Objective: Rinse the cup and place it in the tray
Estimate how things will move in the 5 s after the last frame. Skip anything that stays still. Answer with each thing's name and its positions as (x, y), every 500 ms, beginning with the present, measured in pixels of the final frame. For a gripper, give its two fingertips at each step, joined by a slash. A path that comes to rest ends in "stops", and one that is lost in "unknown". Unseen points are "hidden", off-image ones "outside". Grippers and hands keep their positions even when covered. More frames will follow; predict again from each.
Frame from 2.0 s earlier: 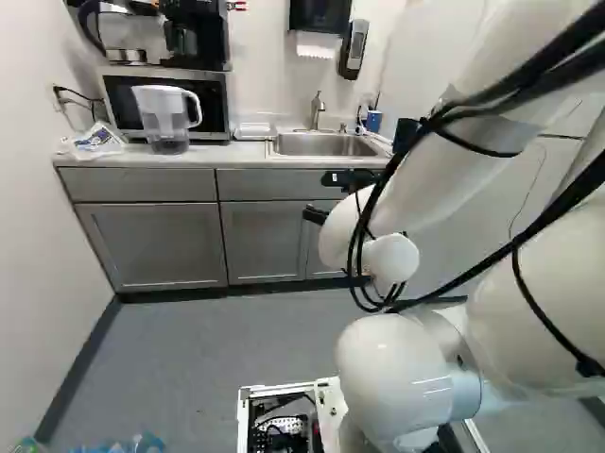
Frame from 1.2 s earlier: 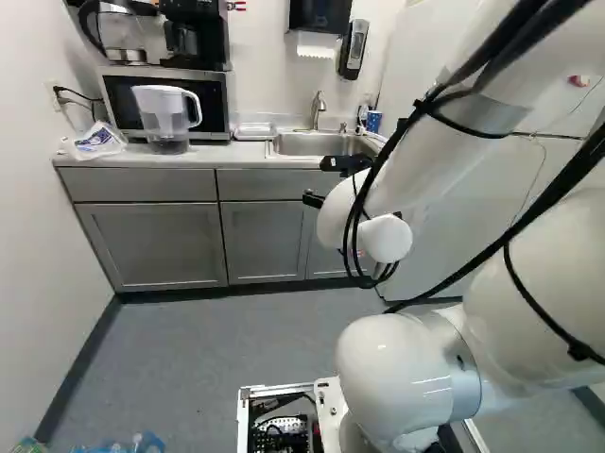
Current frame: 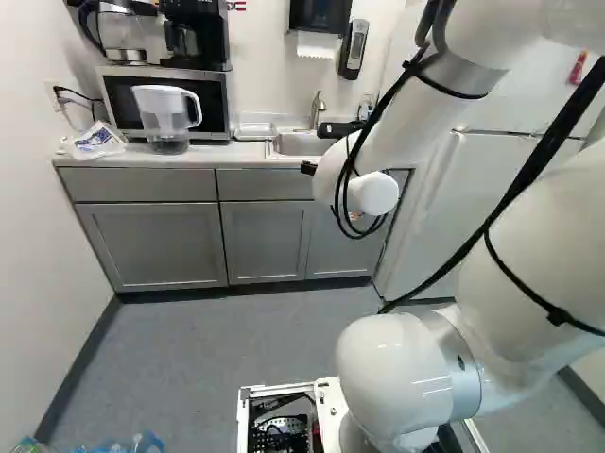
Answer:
black robot gripper: (302, 167)/(340, 168) (302, 160)/(340, 161) (302, 153)/(340, 154) (302, 146)/(340, 147) (302, 139)/(340, 140) (302, 132)/(340, 133) (302, 122)/(340, 124) (302, 114)/(340, 116) (302, 105)/(340, 107) (302, 96)/(340, 98) (302, 93)/(340, 94)

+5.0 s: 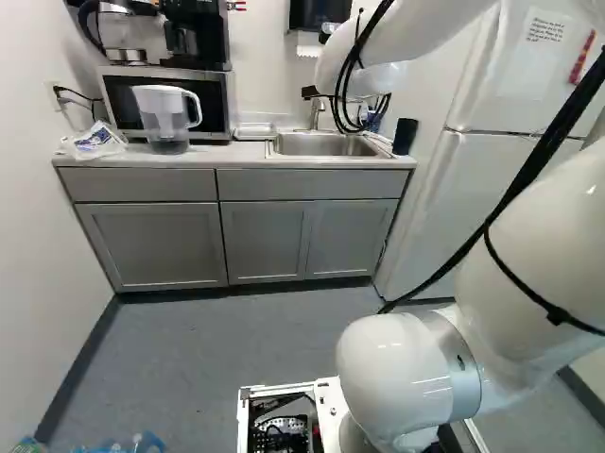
metal faucet handle: (318, 97) (318, 97) (318, 97) (313, 98) (299, 98) (287, 98) (289, 99) (291, 101) stops
dark blue cup: (405, 136) (406, 137) (413, 140) (413, 142) (404, 143) (398, 144) (406, 148) (413, 151) (421, 155) (426, 159) (430, 161)

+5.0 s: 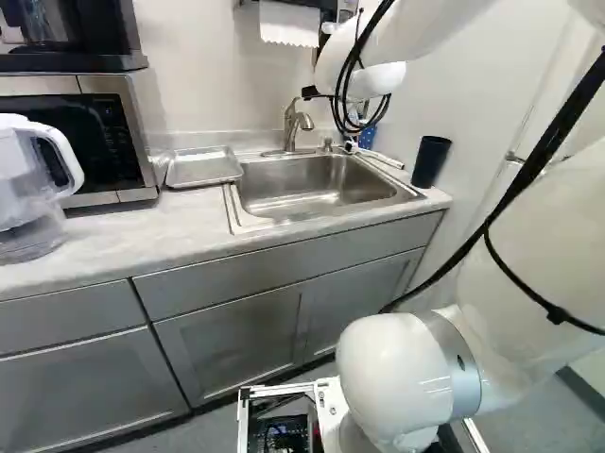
black robot gripper: (302, 93)/(340, 94) (302, 93)/(340, 94) (302, 93)/(339, 94) (301, 93)/(338, 95) (300, 94)/(336, 96) (299, 97)/(333, 98) (296, 97)/(330, 98) (293, 96)/(326, 97) (289, 94)/(322, 96) stops

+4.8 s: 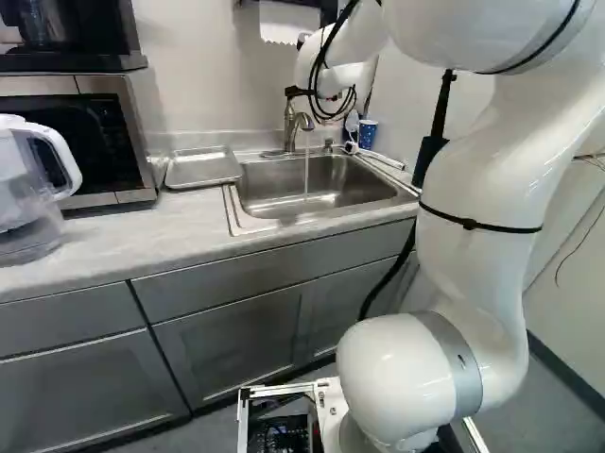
black robot gripper: (286, 93)/(320, 94) (286, 95)/(321, 97) (288, 103)/(326, 105) (291, 111)/(333, 113) (296, 119)/(341, 121) (299, 124)/(344, 125) (302, 126)/(348, 127) (313, 126)/(360, 127) (328, 126)/(373, 127) (342, 126)/(386, 127) (352, 125)/(396, 128)

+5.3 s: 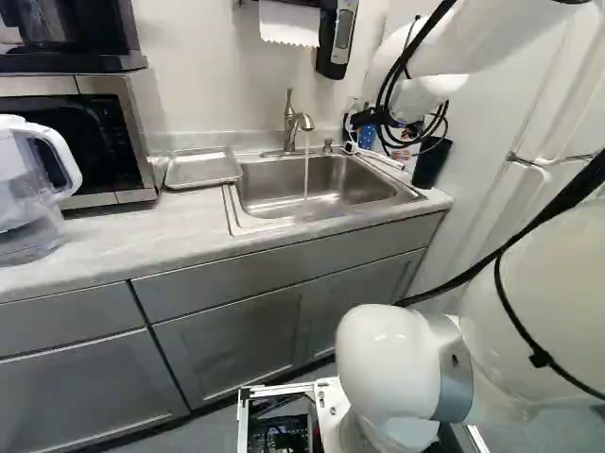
black robot gripper: (352, 124)/(396, 128) (352, 124)/(395, 133) (356, 124)/(396, 138) (362, 123)/(401, 141) (371, 121)/(409, 143) (381, 121)/(419, 148) (391, 121)/(429, 153) (401, 122)/(440, 157) (410, 123)/(451, 162) (409, 125)/(454, 157) (406, 130)/(458, 151)

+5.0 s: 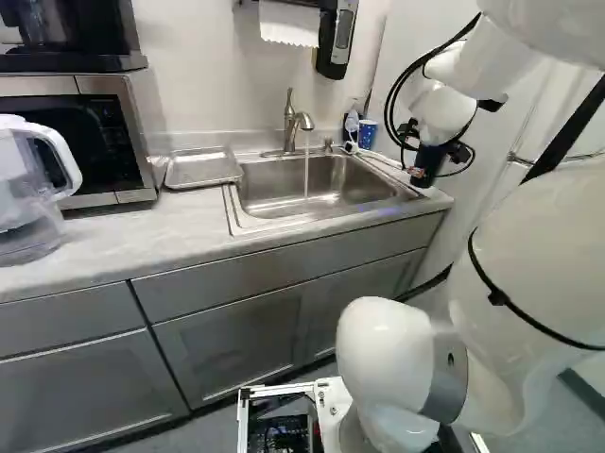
black robot gripper: (406, 130)/(458, 151) (405, 130)/(455, 152) (398, 129)/(446, 158) (400, 134)/(442, 172) (402, 136)/(445, 176) (402, 138)/(444, 175) (402, 139)/(445, 173) (401, 142)/(448, 170) (401, 144)/(451, 167) (405, 145)/(453, 166) (408, 146)/(454, 166)

